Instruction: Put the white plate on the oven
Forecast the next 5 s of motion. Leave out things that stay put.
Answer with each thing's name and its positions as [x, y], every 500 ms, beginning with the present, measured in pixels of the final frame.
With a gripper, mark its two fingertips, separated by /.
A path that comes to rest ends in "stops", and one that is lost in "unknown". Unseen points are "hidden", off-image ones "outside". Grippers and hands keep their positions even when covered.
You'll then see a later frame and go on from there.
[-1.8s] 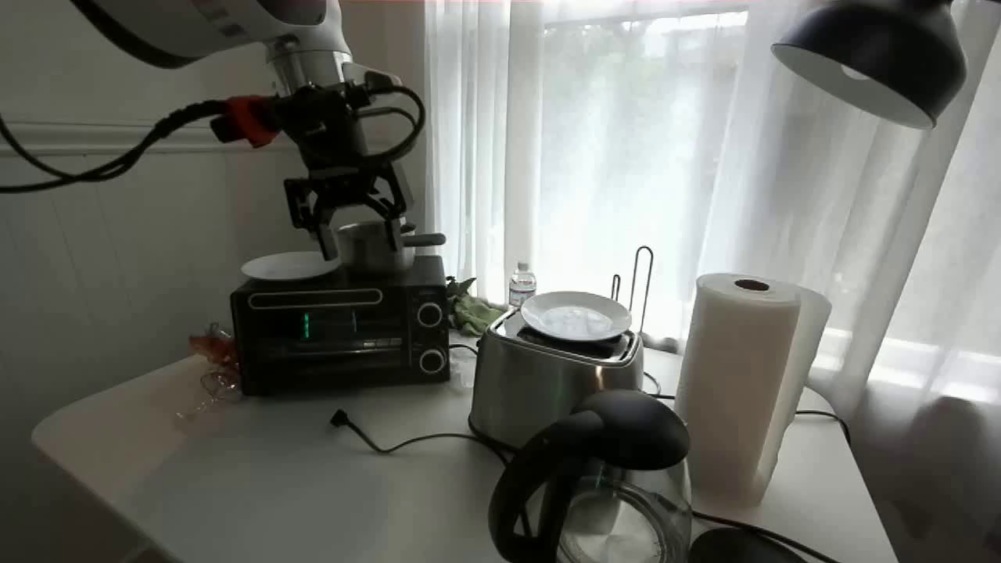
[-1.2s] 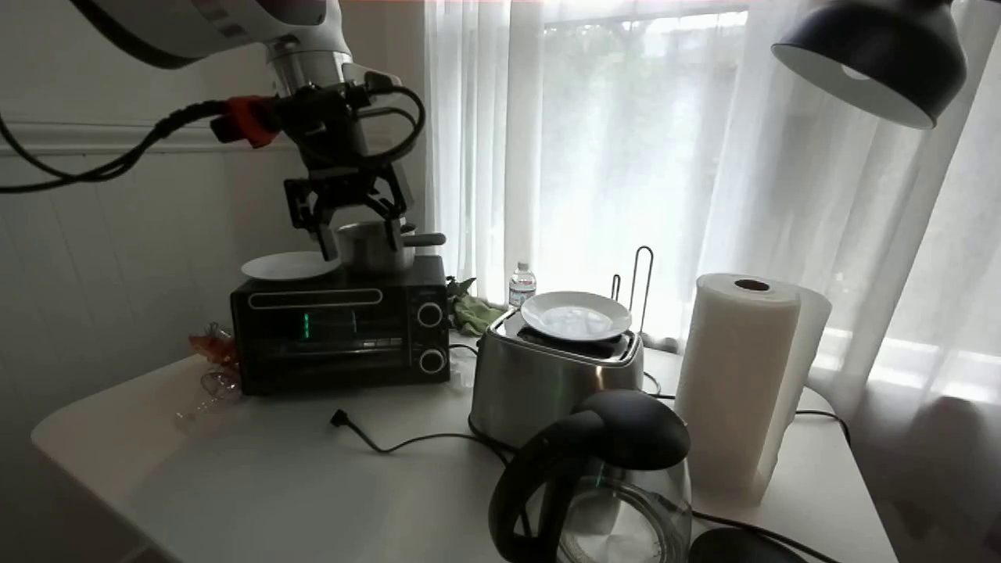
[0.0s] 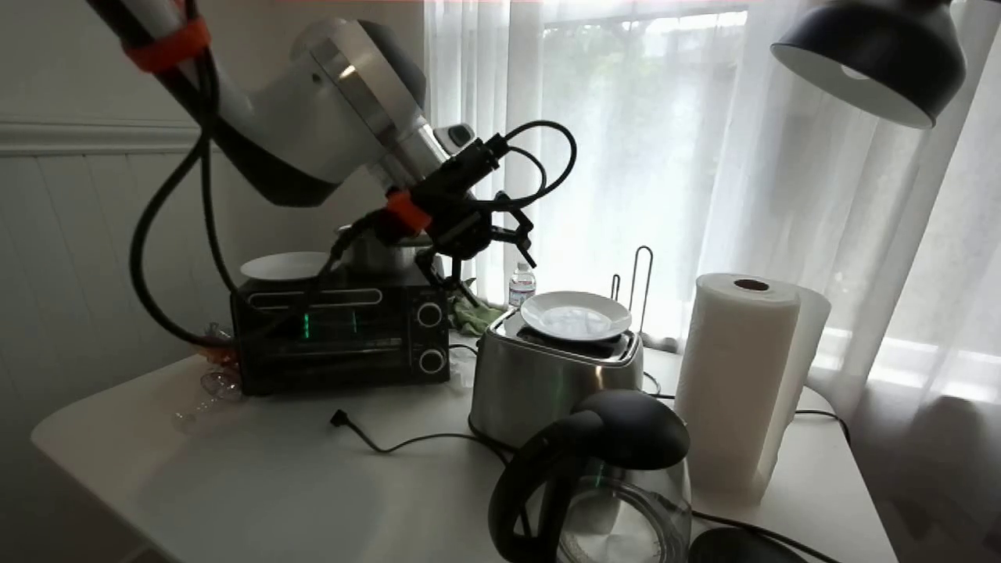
white plate: [576, 316] [576, 316] [576, 316] [576, 316] [576, 316] [576, 316] [577, 316] [584, 316] [591, 315] [597, 300] [589, 229]
gripper: [529, 265]/[478, 301] [539, 280]/[490, 317] [540, 275]/[492, 313] [542, 268]/[501, 310] [534, 280]/[499, 323] [542, 283]/[512, 322] [544, 291]/[523, 321] [549, 291]/[530, 319] [545, 310]/[541, 316] [545, 310]/[544, 312] [540, 241]/[539, 243]

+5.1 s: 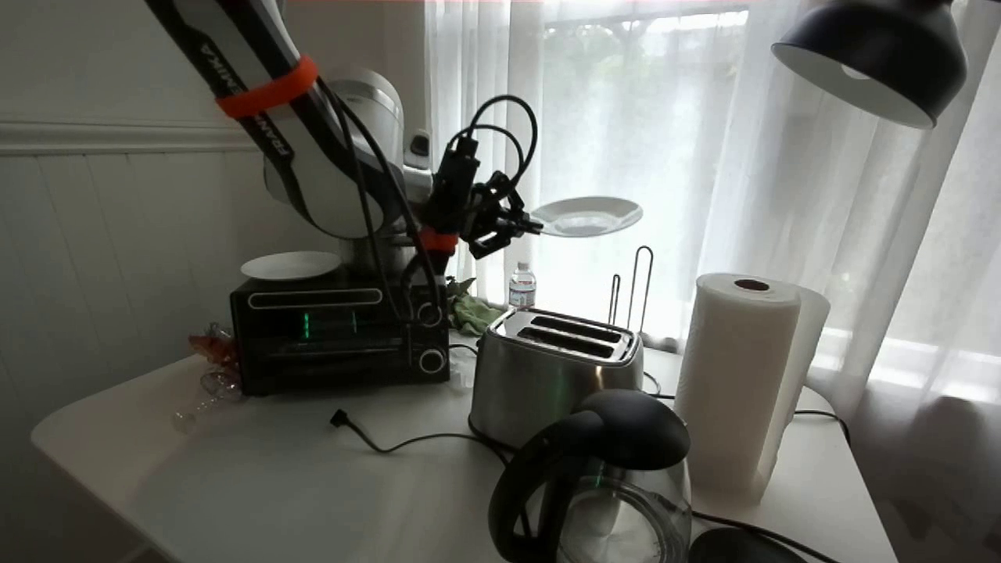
white plate: [586, 216] [493, 138] [386, 146] [304, 164] [274, 191] [243, 218] [243, 246] [269, 249] [279, 250] [287, 257] [292, 260]
gripper: [536, 228]/[536, 230] [451, 148]/[450, 151] [293, 151]/[292, 153] [269, 162]/[268, 164] [261, 171]/[260, 174] [187, 217]/[186, 220] [200, 250]/[199, 252] [232, 254]/[231, 256] [246, 254]/[246, 256] [252, 261]/[252, 263] [253, 264]/[252, 266]

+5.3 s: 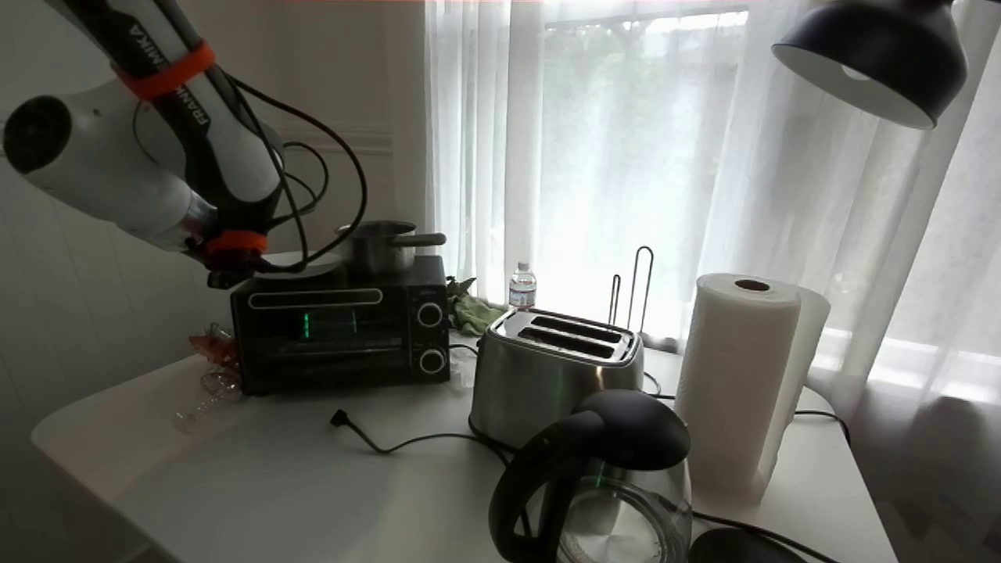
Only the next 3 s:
gripper: [261, 267]/[261, 269] [268, 260]/[264, 272] [267, 248]/[260, 270] [261, 243]/[252, 267] [249, 237]/[232, 275] [253, 220]/[211, 262] [245, 140]/[178, 175]

